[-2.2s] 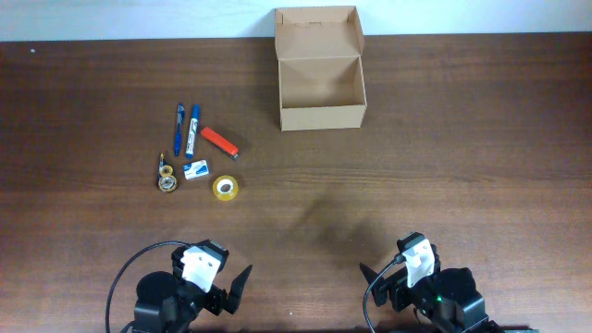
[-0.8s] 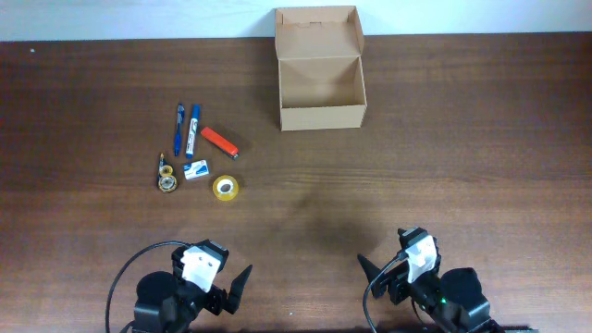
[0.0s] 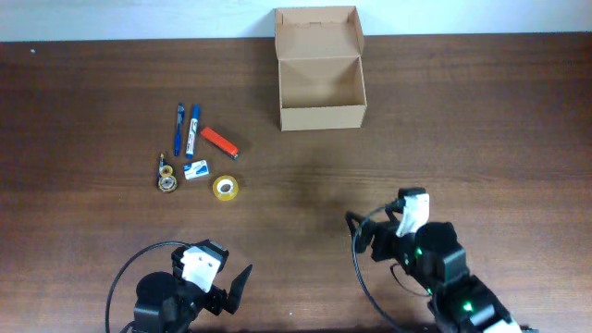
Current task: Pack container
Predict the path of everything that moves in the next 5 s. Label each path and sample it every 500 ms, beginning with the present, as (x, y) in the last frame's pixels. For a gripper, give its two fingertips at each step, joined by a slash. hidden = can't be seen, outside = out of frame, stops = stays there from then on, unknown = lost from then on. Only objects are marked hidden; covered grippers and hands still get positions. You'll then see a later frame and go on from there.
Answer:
open cardboard box: (321, 69) (321, 69) (321, 70) (321, 70) (317, 86) (297, 139) (313, 144) (307, 146) stops
robot's right gripper: (349, 214)/(386, 209) (349, 120)/(392, 117) (346, 77)/(381, 73) (360, 91)/(366, 90) (367, 103)/(367, 103) (355, 161)/(355, 161) (359, 167)/(360, 167) (352, 169)/(352, 169) (326, 176)/(370, 174) (361, 224)/(408, 213) (371, 240)/(418, 227)

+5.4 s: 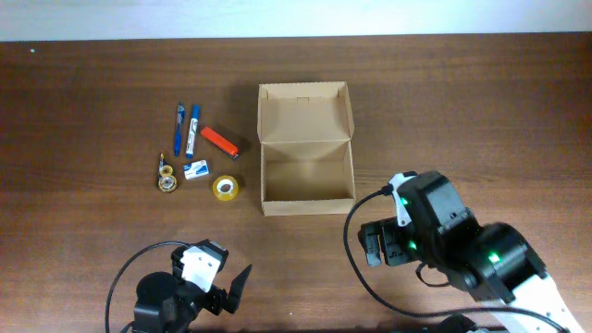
red stapler: (219, 142) (219, 142) (219, 142) (219, 142) (219, 142) (219, 142) (219, 142) (219, 142) (219, 142) (220, 142) (222, 129)
robot's left gripper: (210, 245)/(250, 268) (207, 244)/(247, 266) (206, 242)/(247, 264) (205, 222)/(248, 242) (205, 220)/(248, 239) (172, 204)/(222, 209) (187, 154)/(233, 155) (195, 125)/(235, 103) (211, 145)/(242, 117) (214, 154)/(240, 130) (224, 143)/(229, 139)
robot's right gripper: (361, 237)/(408, 225) (338, 210)/(383, 199) (375, 218)/(425, 204) (369, 216)/(418, 203) (376, 244)/(422, 226) stops

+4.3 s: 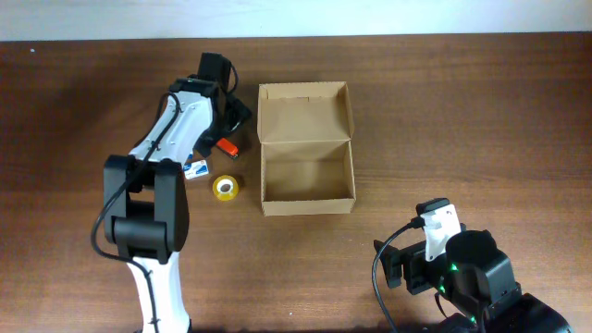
red stapler: (219, 142) (221, 141) (223, 113) (292, 167) (286, 168) (300, 185) (300, 190) (300, 194) stops
robot's left gripper: (211, 150)/(240, 122) (224, 145)/(229, 141) (232, 108)/(239, 104) (291, 166)/(298, 166) (298, 157)/(303, 162) (296, 186)/(297, 193) (293, 187)/(294, 193) (293, 187)/(294, 200) (297, 135)/(303, 150) (191, 138)/(204, 147) (182, 164)/(208, 165)

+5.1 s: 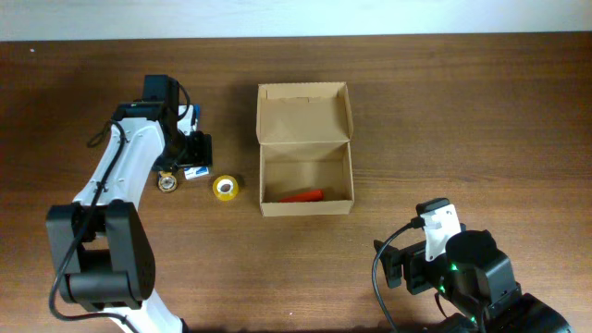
robot's left gripper: (175, 165)/(212, 161) (178, 170)/(214, 151) (187, 173)/(216, 165) (190, 170)/(209, 168) (194, 150)/(215, 148) (308, 149)/(327, 158) (318, 155)/(336, 167) (329, 155)/(339, 173) (349, 163)/(355, 183) (353, 166)/(356, 186) (350, 173)/(352, 193)

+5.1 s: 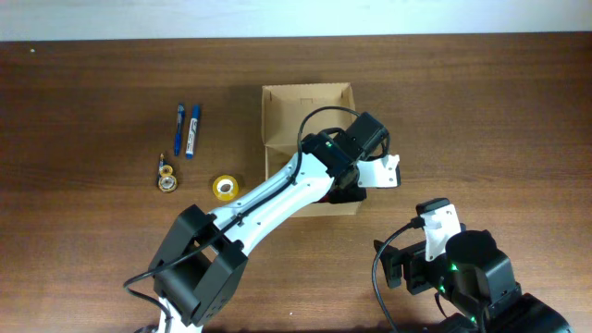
open cardboard box: (310, 150) (317, 154) (325, 158) (333, 164) (332, 164) (331, 163) (324, 162) (301, 157) (299, 151) (297, 145) (297, 145)
red stapler: (310, 198) (312, 202) (313, 206) (311, 211) (314, 213) (312, 212) (302, 208) (295, 205) (297, 198) (299, 191) (299, 191)
small blue and white staple box: hidden hidden hidden hidden (354, 212) (352, 212) (342, 212) (326, 203) (327, 192) (328, 181) (328, 181)
robot's left gripper: (354, 174)/(355, 194) (357, 179)/(358, 199) (361, 179)/(363, 211) (350, 180)/(354, 217) (291, 155)/(311, 185) (263, 173)/(289, 192) (243, 169)/(274, 174) (252, 175)/(255, 175) (253, 170)/(255, 170) (247, 162)/(265, 164) (219, 158)/(251, 162)

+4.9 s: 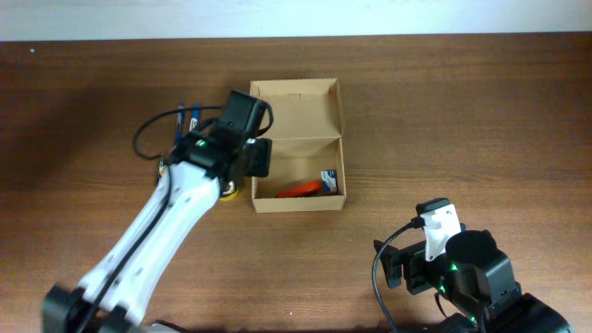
correction tape dispenser: (166, 176) hidden hidden (166, 176) (166, 176) (166, 176) (168, 178) (171, 167) (182, 154) (248, 158) (277, 166)
robot's left gripper: (229, 154)/(259, 157) (201, 172)/(241, 177) (181, 174)/(222, 179) (149, 174)/(191, 174) (145, 170)/(184, 168) (156, 171)/(186, 169) (164, 173)/(178, 172) (161, 178)/(175, 177) (180, 135)/(196, 136) (272, 138)/(287, 144) (287, 152)/(295, 165)

